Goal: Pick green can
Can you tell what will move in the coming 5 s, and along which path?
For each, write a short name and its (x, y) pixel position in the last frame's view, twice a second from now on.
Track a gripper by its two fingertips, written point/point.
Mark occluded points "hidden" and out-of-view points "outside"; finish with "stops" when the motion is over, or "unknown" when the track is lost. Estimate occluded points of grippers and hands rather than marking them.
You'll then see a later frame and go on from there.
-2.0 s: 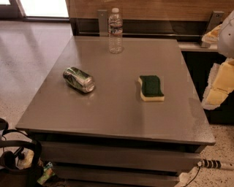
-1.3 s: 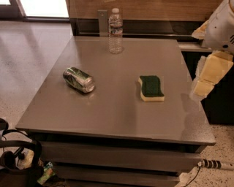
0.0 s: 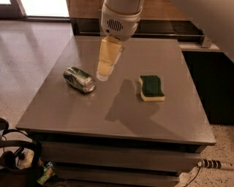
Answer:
robot gripper: (102, 79)/(124, 30) (97, 76)/(120, 28) (86, 75)/(112, 32) (71, 74)/(101, 38) (59, 79)/(95, 48) (55, 83)/(93, 55) (55, 85)/(94, 60) (58, 86)/(98, 62) (59, 87)/(99, 63) (61, 88)/(98, 67) (67, 91)/(94, 73)

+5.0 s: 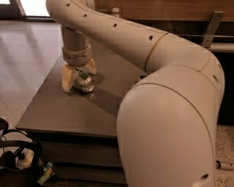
green can: (79, 80) (81, 78) (80, 78) (79, 77) (77, 75) (76, 68) (75, 60) (74, 56) (73, 55) (73, 55) (76, 56)
robot gripper: (67, 91)/(94, 73) (73, 88)/(89, 74) (73, 88)/(87, 75) (72, 87)/(86, 74) (69, 83)/(84, 71) (68, 77)/(81, 64) (67, 70)/(77, 58) (65, 66)/(75, 54) (65, 65)/(74, 53) (65, 65)/(73, 53) (68, 66)/(76, 54)

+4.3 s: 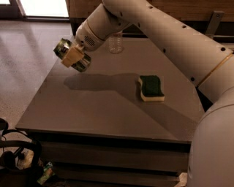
green can: (72, 55) (75, 56) (77, 57) (80, 58) (83, 60) (86, 62) (89, 64) (91, 64) (88, 64) (83, 65) (77, 66)
robot gripper: (64, 65)/(73, 53) (67, 66)/(75, 54) (69, 67)/(77, 55) (72, 68)/(79, 56) (75, 69)/(82, 57) (78, 71)/(84, 58) (80, 72)/(86, 59) (81, 72)/(87, 59) (78, 72)/(84, 59) (73, 72)/(79, 60) (66, 72)/(73, 60)

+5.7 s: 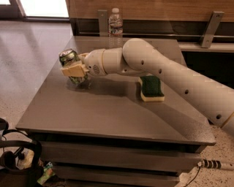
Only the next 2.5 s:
green can: (73, 67) (77, 68) (82, 70) (81, 71) stops
robot gripper: (63, 72)/(69, 60) (66, 73)/(72, 61) (71, 73)/(77, 62) (68, 76)/(76, 60) (66, 79)/(76, 58) (64, 81)/(75, 57)

